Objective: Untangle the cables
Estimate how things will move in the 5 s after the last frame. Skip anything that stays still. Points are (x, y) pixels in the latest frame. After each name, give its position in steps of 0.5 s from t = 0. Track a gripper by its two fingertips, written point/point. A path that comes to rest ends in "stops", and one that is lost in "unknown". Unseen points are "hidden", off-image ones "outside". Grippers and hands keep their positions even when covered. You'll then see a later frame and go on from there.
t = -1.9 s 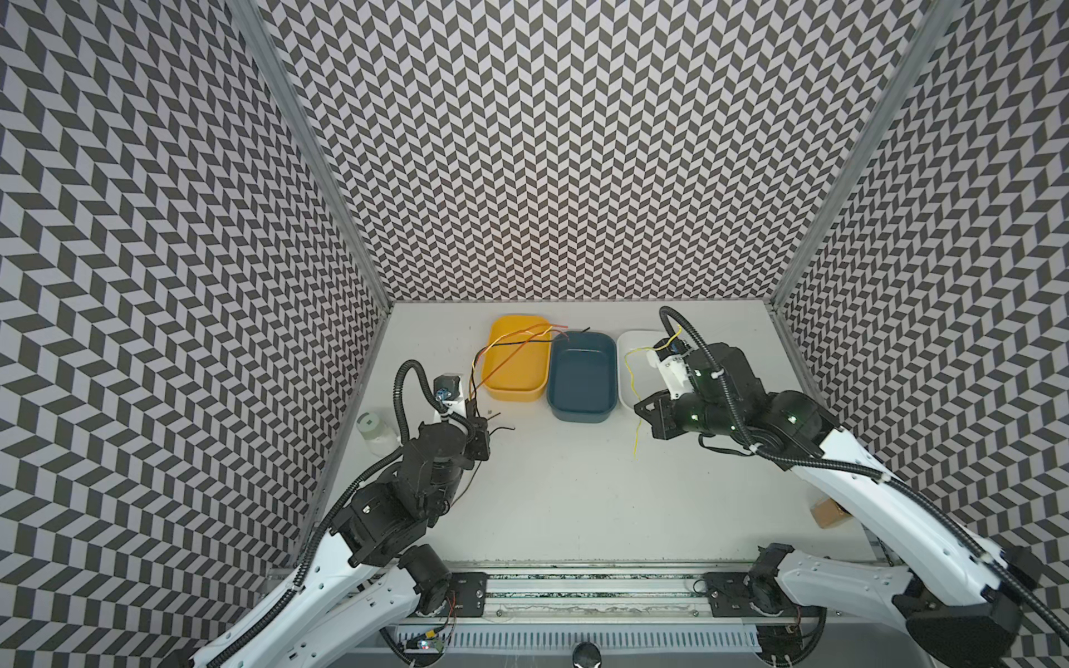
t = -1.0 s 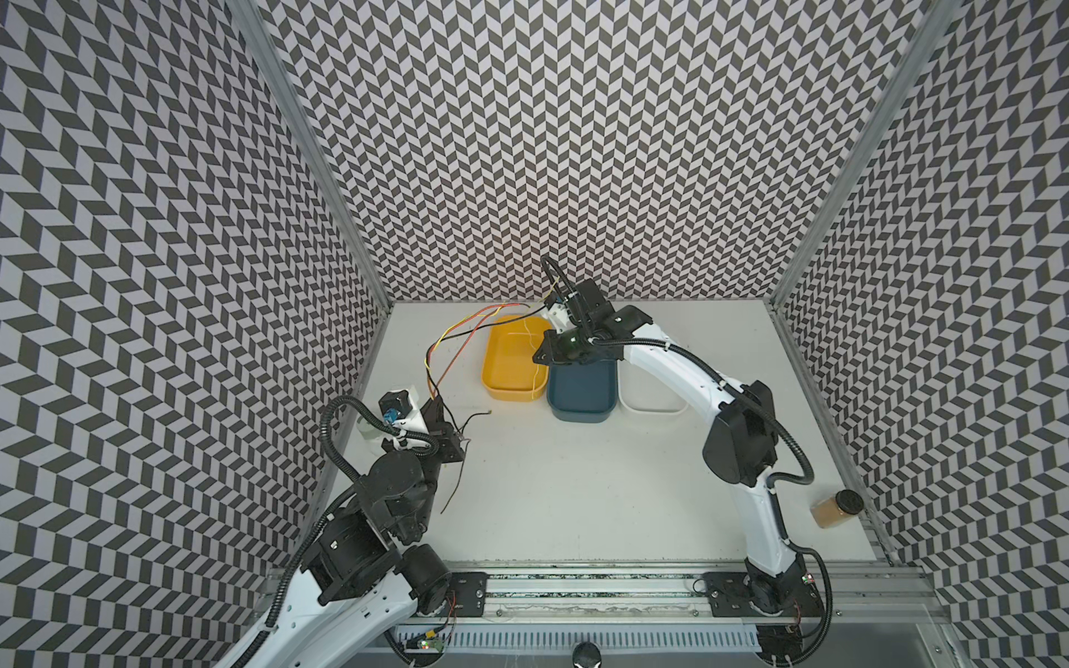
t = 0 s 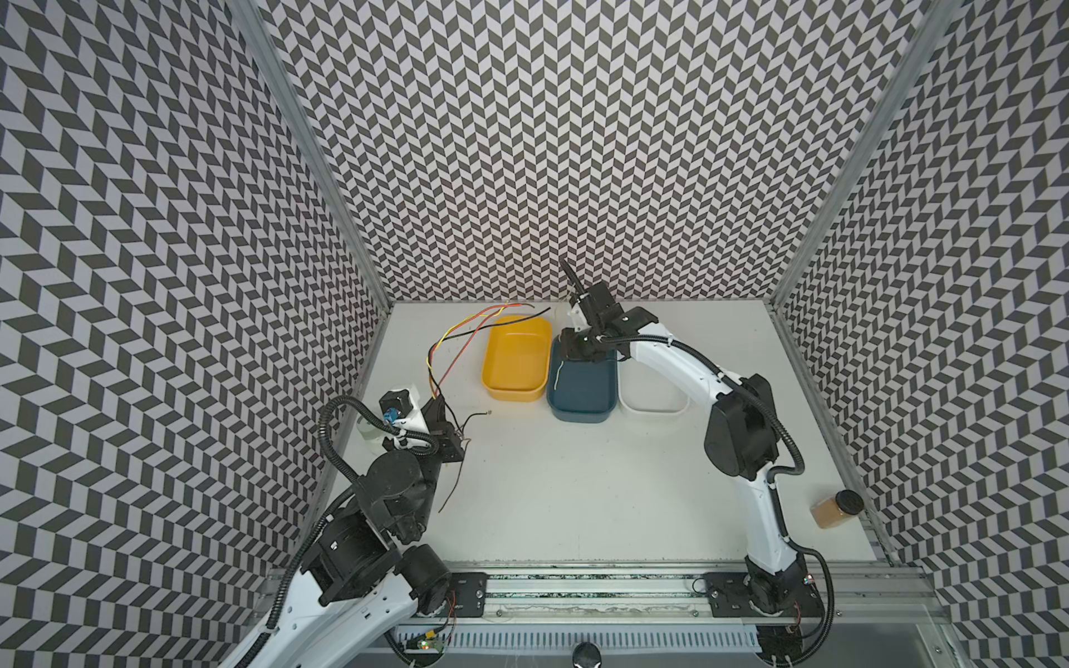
yellow cable: (563, 352) (575, 352) (577, 359) (579, 365) (582, 367) (586, 366) stops
black cable: (451, 362) (451, 362) (452, 362) (452, 362) (453, 363) (454, 364) (459, 365) (529, 375) (582, 396) (595, 402) (600, 402)
red cable: (446, 364) (446, 364) (447, 365) (447, 365) (448, 366) (448, 366) (453, 368) (521, 385) (578, 402) (592, 405) (595, 404)
red cable: (451, 391) (453, 391) (453, 391) (453, 392) (453, 392) (454, 392) (457, 394) (512, 413) (568, 424) (581, 425) (584, 425)
yellow cable: (441, 362) (441, 362) (442, 363) (442, 364) (443, 364) (444, 364) (448, 367) (517, 377) (575, 394) (587, 399) (589, 398)
left gripper: (436, 397)/(441, 397) (436, 397)/(441, 397) (437, 398)/(442, 398) (437, 399)/(442, 399) (438, 399)/(443, 399) (439, 398)/(444, 398) (443, 399)/(448, 399) (502, 408)/(505, 411) (562, 420)/(564, 425) (576, 426)/(577, 431) (575, 428)/(575, 433)
right gripper: (560, 352)/(563, 357) (573, 362)/(576, 366) (574, 370)/(578, 373) (576, 378)/(580, 381) (576, 377)/(584, 383) (576, 370)/(588, 380) (580, 357)/(590, 377) (615, 385)/(646, 419) (611, 425)/(610, 449) (597, 430)/(590, 448) (585, 434)/(581, 449)

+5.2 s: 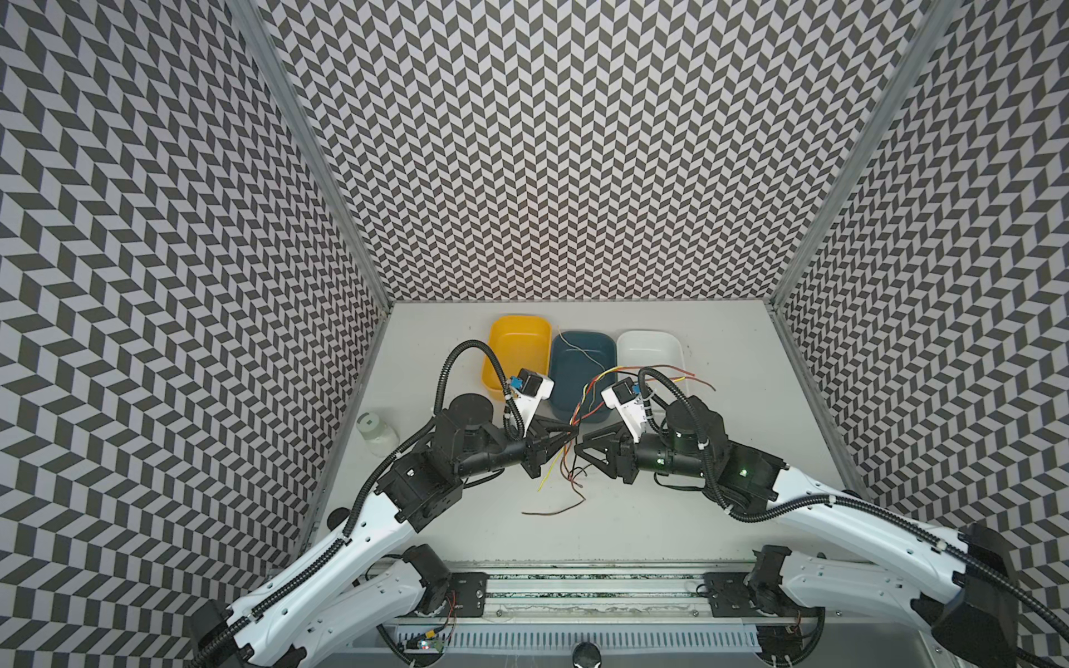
black cable: (601, 402) (602, 402) (603, 402) (604, 403) (610, 411) (619, 436) (630, 435) (649, 428) (669, 420) (687, 410) (706, 397)
red cable: (596, 404) (596, 404) (596, 404) (596, 404) (591, 405) (578, 416) (591, 430) (601, 443) (599, 448) (585, 450) (572, 446)
red cable: (585, 424) (585, 424) (585, 424) (584, 424) (576, 428) (561, 443) (569, 453) (580, 459) (580, 463) (568, 464) (553, 463)
yellow cable: (590, 397) (590, 397) (590, 397) (589, 397) (583, 398) (575, 409) (586, 427) (598, 438) (597, 441) (583, 440) (571, 438)
left gripper: (575, 429)/(575, 434) (573, 429)/(573, 434) (573, 429)/(573, 434) (573, 429)/(573, 434) (570, 426)/(572, 431) (566, 427)/(569, 430) (577, 438)/(580, 442) (586, 452)/(590, 456) (582, 458)/(586, 463) (568, 455)/(571, 460) (557, 450)/(560, 455)
right gripper: (580, 436)/(578, 449) (574, 436)/(574, 452) (573, 436)/(573, 449) (576, 439)/(576, 445) (590, 437)/(590, 442) (609, 434)/(609, 439) (628, 425)/(628, 430) (651, 409)/(651, 414) (676, 396)/(674, 401) (699, 387)/(697, 392) (724, 377)/(722, 382)

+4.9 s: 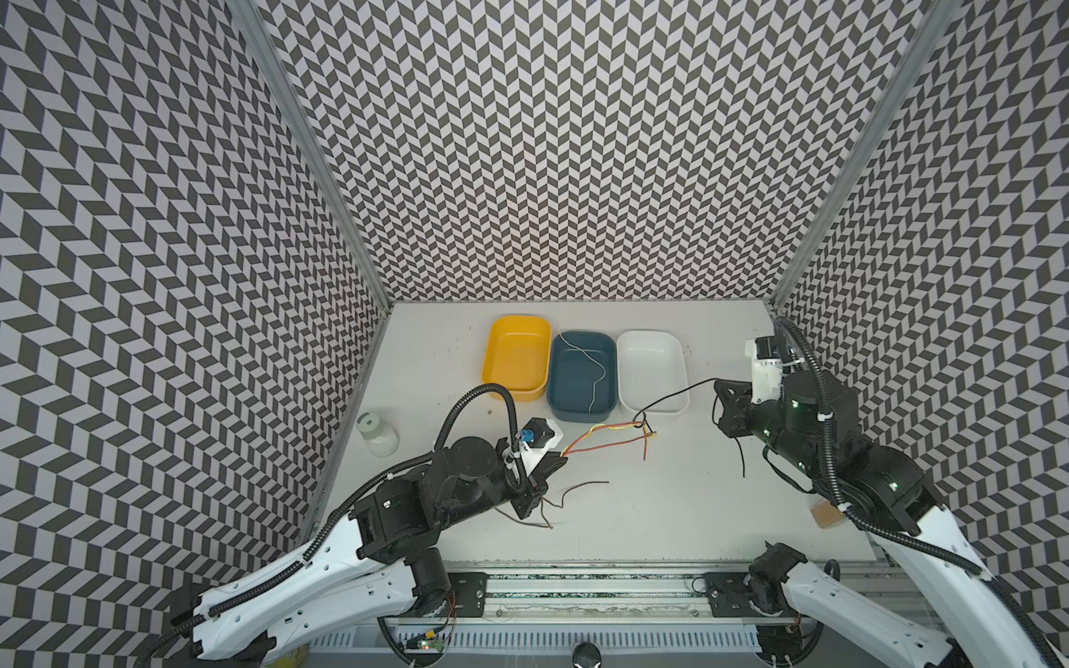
black cable: (701, 401) (725, 382) (722, 354) (753, 372) (725, 369) (701, 350) (683, 334) (673, 336) (663, 342) (658, 350) (654, 359)
red cable: (576, 451) (556, 426) (529, 407) (523, 409) (494, 396) stops
red cable: (558, 468) (534, 446) (504, 429) (503, 429) (479, 421) stops
yellow cable: (575, 443) (555, 419) (524, 397) (523, 397) (499, 377) stops
left gripper: (561, 454)/(565, 459) (540, 434)/(543, 439) (503, 424)/(506, 428) (503, 424)/(506, 428) (478, 411)/(483, 412) stops
right gripper: (717, 381)/(715, 386) (752, 364)/(750, 369) (765, 352)/(763, 357) (765, 356)/(763, 361) (738, 349)/(737, 354) (715, 330)/(713, 335) (693, 314)/(692, 319) (678, 316)/(676, 336) (665, 324)/(663, 341) (659, 335)/(657, 348) (653, 346)/(651, 356)

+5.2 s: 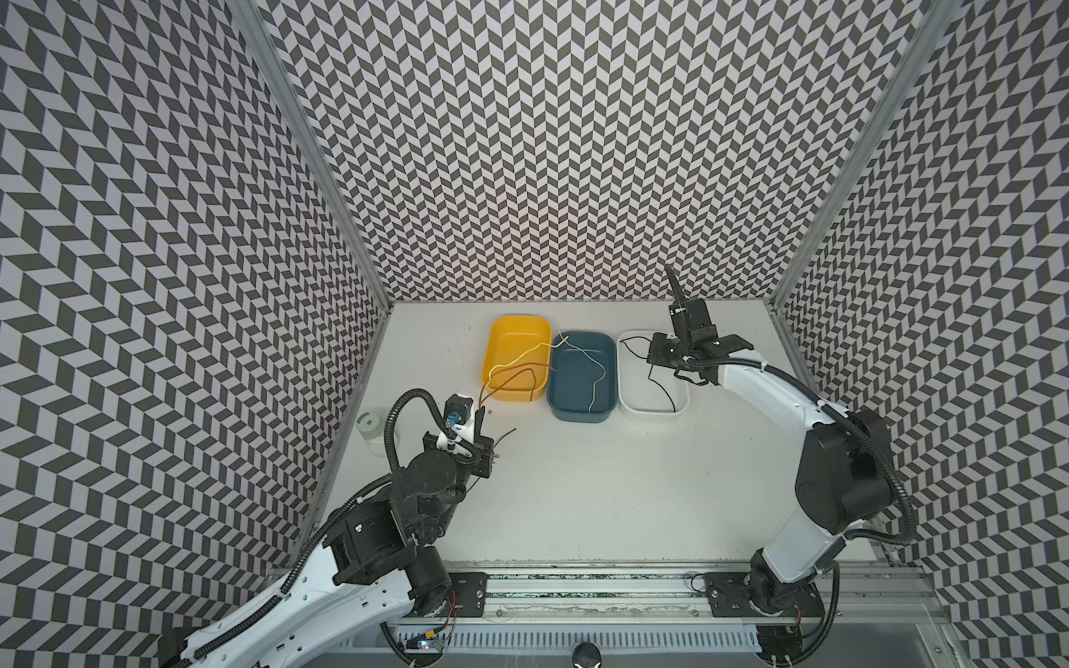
black cable: (651, 362) (648, 370) stops
yellow cable: (496, 372) (495, 372) (493, 371) (498, 372) (508, 376) (508, 376) (507, 376) (506, 376) (506, 376) (506, 376) (516, 381)
right gripper: (650, 351)/(648, 359) (644, 365)/(644, 372) (644, 371)/(647, 379) (649, 362)/(651, 375) (644, 351)/(644, 369) (616, 355)/(617, 372) (610, 357)/(613, 370) (613, 360)/(615, 368) (627, 363)/(628, 370) (635, 371)/(637, 377) (642, 363)/(643, 375)

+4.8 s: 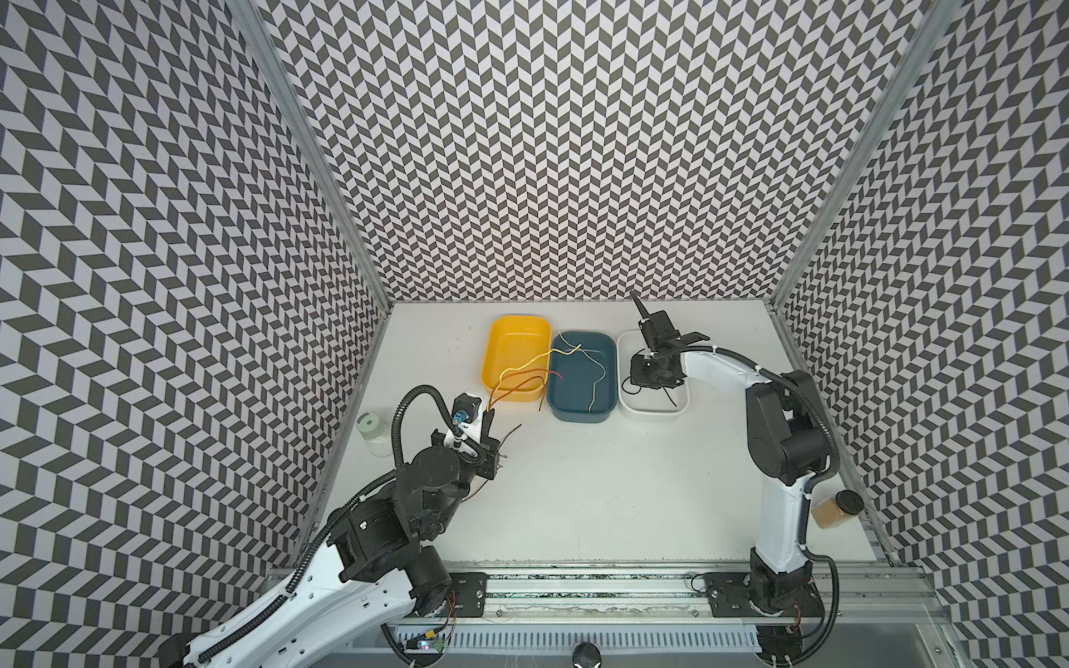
red cable: (498, 397) (515, 409) (541, 420) (568, 431) (591, 439) (598, 436) (599, 435) (598, 435) (599, 436) (598, 441) (589, 452)
red cable: (489, 419) (506, 431) (530, 444) (554, 457) (573, 468) stops
yellow cable: (506, 376) (528, 387) (550, 401) (572, 414) (591, 424) (598, 426) (598, 432) stops
left gripper: (488, 409)/(493, 411) (506, 417)/(511, 421) (534, 424)/(538, 428) (562, 431)/(565, 435) (586, 438)/(588, 443) (593, 446)/(595, 451) (586, 441)/(597, 459) (585, 442)/(597, 463) (586, 446)/(595, 463) (585, 448)/(592, 462) (582, 449)/(585, 456)
right gripper: (633, 377)/(636, 382) (651, 346)/(650, 366) (631, 376)/(631, 396) (610, 407)/(612, 425) (593, 429)/(596, 446) (595, 423)/(596, 428) (593, 423)/(594, 428) (592, 427)/(592, 432) stops

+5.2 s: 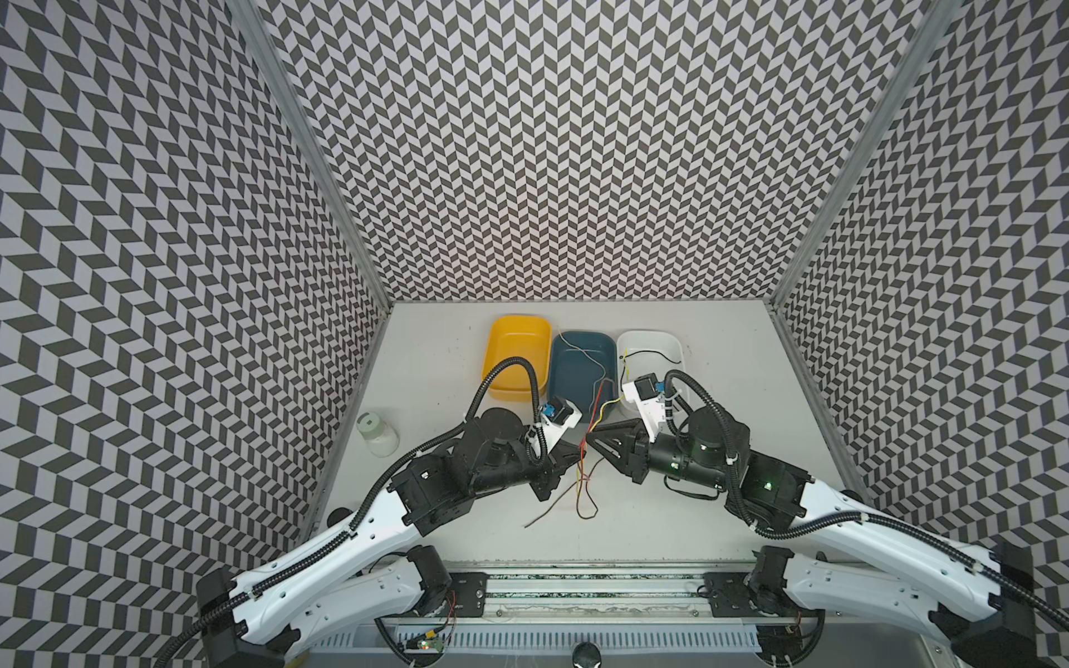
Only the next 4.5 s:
red cable: (586, 456) (585, 458) (584, 458) (583, 459) (582, 458) (582, 455) (584, 440) (585, 425) (557, 382) (521, 338)
red cable: (575, 463) (575, 462) (574, 461) (573, 461) (573, 461) (566, 460) (530, 455) (494, 450) (467, 446) (457, 443)
yellow cable: (588, 429) (586, 429) (586, 426) (586, 422) (586, 421) (583, 419) (564, 411) (545, 402) stops
left gripper: (581, 449)/(583, 454) (580, 447)/(581, 452) (579, 444)/(580, 449) (578, 443)/(580, 448) (578, 443)/(580, 448) (570, 442)/(572, 447) (529, 439)/(533, 443) (489, 435)/(493, 439) (462, 431)/(467, 434) (452, 427)/(458, 429)
right gripper: (590, 433)/(588, 441) (587, 437)/(584, 449) (589, 452)/(583, 465) (590, 463)/(583, 474) (583, 464)/(580, 472) (579, 460)/(579, 465) (583, 439)/(583, 444) (586, 418)/(586, 423) (555, 363)/(555, 368) (515, 317)/(515, 322)

